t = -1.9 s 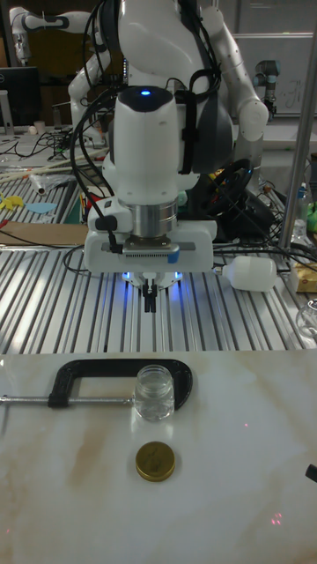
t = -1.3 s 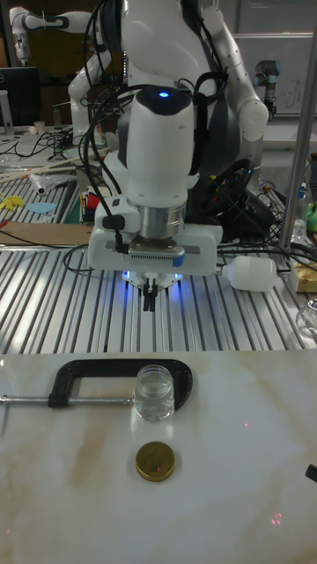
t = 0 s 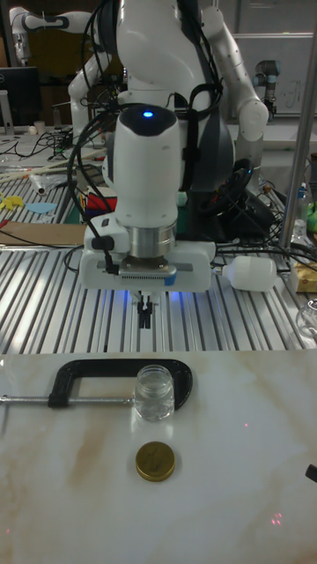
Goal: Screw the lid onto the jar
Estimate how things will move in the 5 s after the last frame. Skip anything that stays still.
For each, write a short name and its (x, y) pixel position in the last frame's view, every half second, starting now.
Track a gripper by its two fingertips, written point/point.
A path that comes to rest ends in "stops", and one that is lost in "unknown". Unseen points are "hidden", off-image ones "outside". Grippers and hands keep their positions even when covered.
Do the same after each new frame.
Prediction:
robot gripper: (142, 328)/(148, 328) (149, 332)/(155, 332) (154, 336)/(160, 336) (154, 336)/(160, 336) (154, 336)/(160, 337) (155, 343)/(161, 343) (158, 365)/(164, 366) (155, 390)/(161, 391) (153, 415)/(159, 415) (150, 437)/(157, 437) (150, 447)/(157, 447)

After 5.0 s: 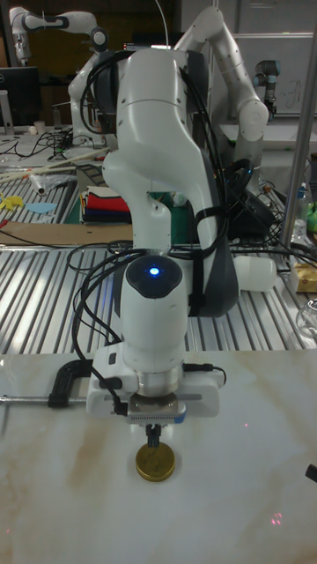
robot gripper: (150, 447)/(157, 447) (146, 448)/(161, 448) (137, 449)/(171, 449) (127, 450)/(181, 449) (126, 450)/(181, 449) (126, 450)/(182, 449) (126, 451)/(182, 450) (127, 452)/(183, 451) (128, 454)/(183, 453) (127, 458)/(182, 456) (127, 458)/(181, 457)

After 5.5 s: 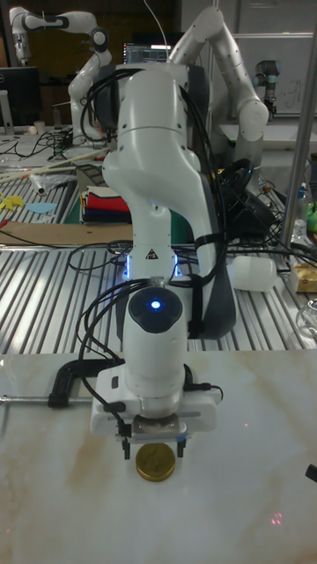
gold metal lid: (156, 461) (156, 461) (156, 461) (156, 461) (156, 461) (156, 461) (155, 461) (156, 460) (159, 457) (161, 454) (160, 435)
robot gripper: (127, 459)/(180, 457) (127, 461)/(180, 459) (128, 463)/(181, 461) (128, 464)/(181, 462) (128, 465)/(181, 463) (128, 466)/(181, 464) (132, 466)/(178, 464) (134, 464)/(179, 462) (136, 461)/(181, 460) (139, 458)/(183, 457) (138, 438)/(182, 438)

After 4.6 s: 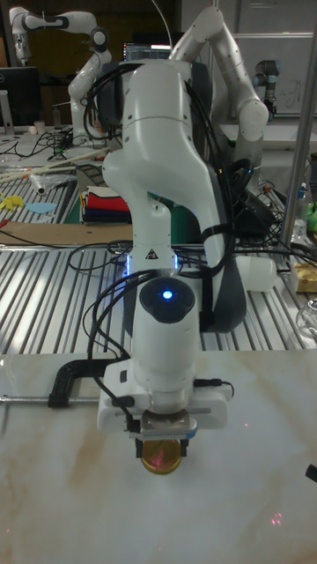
gold metal lid: (161, 454) (159, 430) (157, 408) (157, 393) (157, 378) (156, 372) (155, 371) (155, 372) (154, 373) (154, 375) (155, 377)
robot gripper: (139, 457)/(184, 456) (137, 433)/(182, 433) (136, 411)/(180, 411) (136, 396)/(179, 396) (136, 380)/(178, 381) (136, 375)/(177, 375) (135, 374)/(176, 375) (134, 375)/(175, 376) (134, 376)/(174, 376) (134, 378)/(175, 378) (135, 379)/(175, 380)

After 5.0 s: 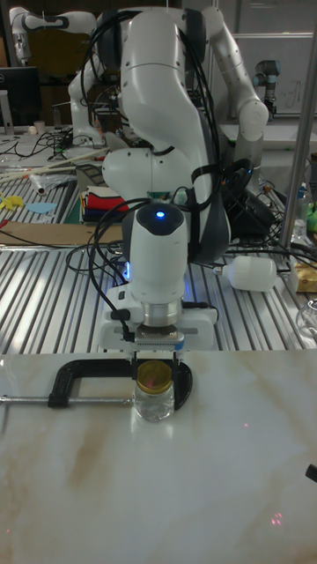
robot gripper: (135, 379)/(175, 380) (135, 379)/(175, 380) (135, 380)/(175, 380) (135, 380)/(175, 381) (135, 380)/(175, 382) (135, 381)/(175, 384) (135, 380)/(175, 385) (135, 379)/(175, 386) (135, 379)/(174, 388) (136, 378)/(173, 389) (136, 377)/(173, 391)

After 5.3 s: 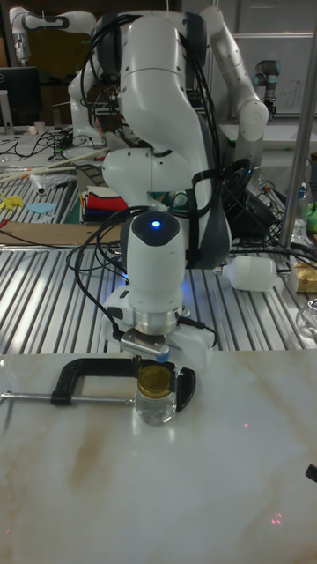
gold metal lid: (155, 382) (155, 382) (156, 382) (159, 381) (162, 380) (162, 381) stops
clear glass jar: (156, 397) (156, 398) (157, 398) (159, 397) (162, 396) (162, 398) stops
robot gripper: (137, 377)/(173, 392) (137, 377)/(173, 392) (138, 377)/(174, 392) (141, 376)/(178, 390) (144, 375)/(181, 389) (143, 375)/(184, 391) (141, 375)/(187, 393) (141, 375)/(188, 393) (141, 375)/(188, 392) (141, 376)/(189, 391) (141, 376)/(190, 390)

